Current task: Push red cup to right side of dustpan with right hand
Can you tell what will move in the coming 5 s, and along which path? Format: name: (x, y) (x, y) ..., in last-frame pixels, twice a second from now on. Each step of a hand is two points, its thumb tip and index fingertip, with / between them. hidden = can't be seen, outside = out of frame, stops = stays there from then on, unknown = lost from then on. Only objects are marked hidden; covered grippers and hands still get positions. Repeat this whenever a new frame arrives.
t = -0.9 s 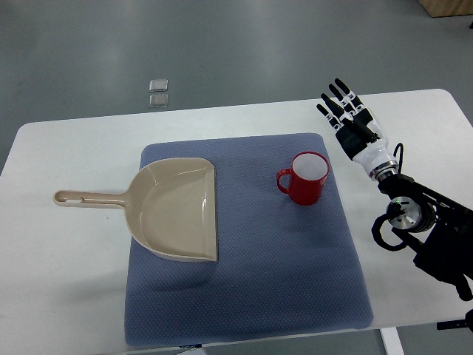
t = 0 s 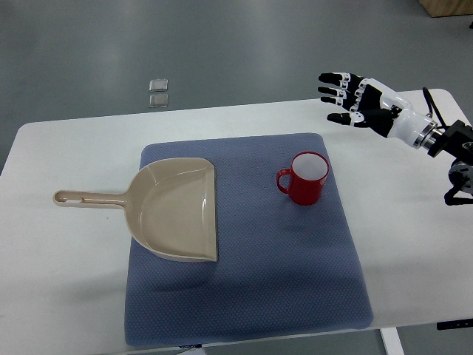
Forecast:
red cup: (306, 178) (306, 178) (306, 178) (306, 178) (306, 178) (307, 176) (304, 179) (294, 183) (275, 189) (260, 195) (246, 202)
black and white robot hand: (328, 117)/(319, 78) (338, 150)/(319, 104) (326, 183)/(302, 140) (314, 187)/(294, 144) (305, 193)/(288, 151) (306, 183)/(295, 142) (298, 187)/(289, 147) (283, 194)/(274, 154) (262, 200)/(254, 159) (247, 205)/(239, 163) (235, 212)/(226, 168)
human hand on the left: outside outside outside outside (4, 106)/(6, 115) (45, 91)/(47, 97) (71, 78)/(74, 82) (85, 77)/(88, 82) (91, 93)/(94, 99) (91, 98)/(94, 104) (91, 97)/(94, 103)
human hand on the right: outside outside outside (78, 32)/(83, 37) (116, 74)/(121, 79) (172, 92)/(174, 97) (187, 102)/(190, 106) (196, 108)/(200, 111) (212, 106)/(216, 109) stops

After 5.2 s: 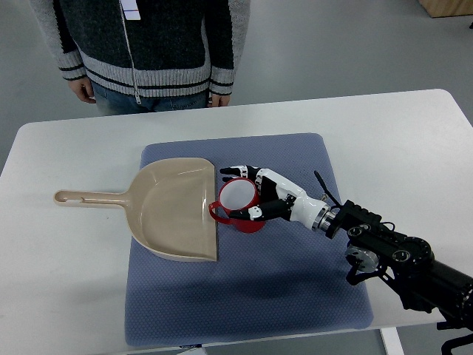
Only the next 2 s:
black and white robot hand: (229, 214)/(220, 171) (233, 211)/(224, 168) (237, 207)/(228, 165) (248, 193)/(240, 149) (314, 140)/(302, 98)

